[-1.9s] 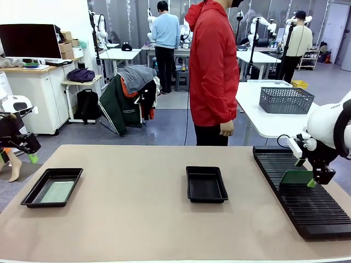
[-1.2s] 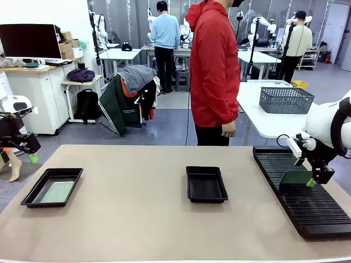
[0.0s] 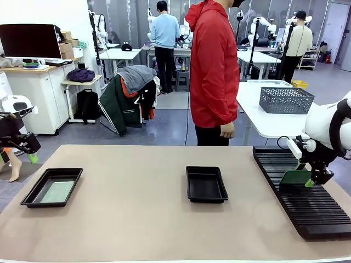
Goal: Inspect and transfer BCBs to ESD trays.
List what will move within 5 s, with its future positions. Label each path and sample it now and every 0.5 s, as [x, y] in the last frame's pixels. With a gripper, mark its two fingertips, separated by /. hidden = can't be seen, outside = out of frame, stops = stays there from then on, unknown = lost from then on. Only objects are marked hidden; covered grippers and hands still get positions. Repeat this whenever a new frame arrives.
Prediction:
green circuit board: [297, 178] [297, 178] [297, 178] [297, 178] [298, 178] [301, 174] [313, 157] [327, 136] [332, 125] [333, 122] [333, 122]
robot's right gripper: [298, 172]/[306, 185] [299, 172]/[305, 182] [300, 176]/[304, 181] [301, 177]/[302, 178] [301, 177]/[302, 177] [303, 175]/[303, 175] [319, 154]/[319, 154] [331, 133]/[332, 134] [337, 123]/[338, 124] stops

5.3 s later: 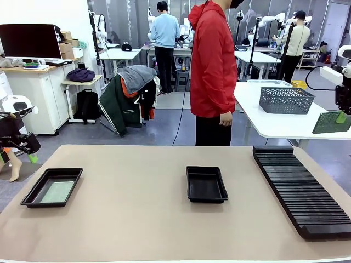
green circuit board: [333, 122] [330, 122] [309, 126] [275, 129] [233, 139] [217, 149] [208, 162] [205, 173] [202, 178] [201, 180] [202, 181]
robot's right gripper: [337, 122]/[337, 122] [333, 123]/[334, 123] [310, 127]/[310, 127] [276, 130]/[276, 129] [236, 138]/[236, 138] [216, 150]/[215, 149] [208, 164]/[208, 163] [205, 175]/[205, 175] [202, 180]/[202, 179] stops

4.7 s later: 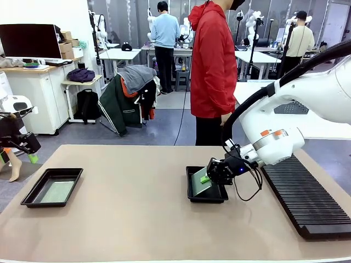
green circuit board: [201, 181] [202, 181] [202, 181] [203, 183] [205, 185] stops
robot's right gripper: [202, 181]/[201, 181] [202, 182]/[202, 181] [202, 182]/[202, 181] [205, 184]/[200, 179] [214, 183]/[199, 173] [230, 172]/[208, 165] [239, 165]/[214, 161] [239, 165]/[215, 161] [239, 165]/[215, 161] [239, 165]/[215, 161] [243, 163]/[219, 158]

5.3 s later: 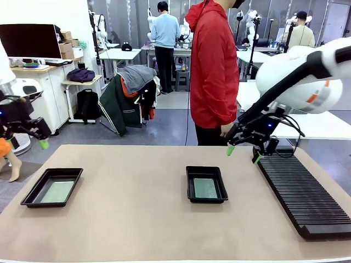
robot's left gripper: [44, 149]/[18, 148] [75, 142]/[48, 141] [110, 141]/[82, 141] [149, 146]/[121, 147] [181, 154]/[155, 155] [193, 164]/[168, 163] [197, 171]/[173, 170] [198, 180]/[175, 178] stops
robot's right gripper: [252, 162]/[228, 154] [262, 167]/[240, 156] [272, 172]/[252, 161] stops

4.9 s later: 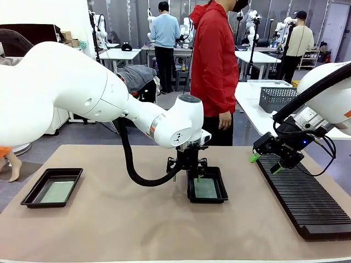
green circuit board: [205, 188] [205, 188] [205, 188] [204, 188] [204, 188] [204, 188] [205, 188] [203, 185] [200, 185] [191, 183] [172, 183]
black plastic tray: [206, 184] [206, 184] [206, 184] [205, 185] [205, 185] [206, 185] [206, 185] [204, 182] [200, 181] [191, 178] [171, 179]
robot's left gripper: [198, 181]/[177, 180] [197, 183]/[179, 181] [195, 183]/[182, 182] [190, 183]/[185, 182] [189, 182]/[188, 182] [190, 182]/[189, 182] [190, 182]/[190, 182] [189, 179]/[188, 179] [187, 179]/[186, 179] [178, 173]/[177, 173] [160, 174]/[160, 174]

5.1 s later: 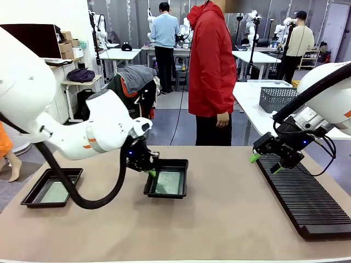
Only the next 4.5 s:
green circuit board: [168, 183] [142, 185] [120, 186] [110, 188] [104, 191] [102, 193] stops
black plastic tray: [167, 179] [141, 180] [118, 182] [108, 184] [102, 186] [100, 189] stops
robot's left gripper: [155, 175]/[155, 175] [126, 177]/[125, 178] [105, 177]/[105, 177] [95, 179]/[94, 180] [90, 183]/[89, 183] [88, 185]/[87, 185] [88, 185]/[88, 186] [89, 185]/[87, 186] [94, 183]/[81, 185] [94, 172]/[71, 174]

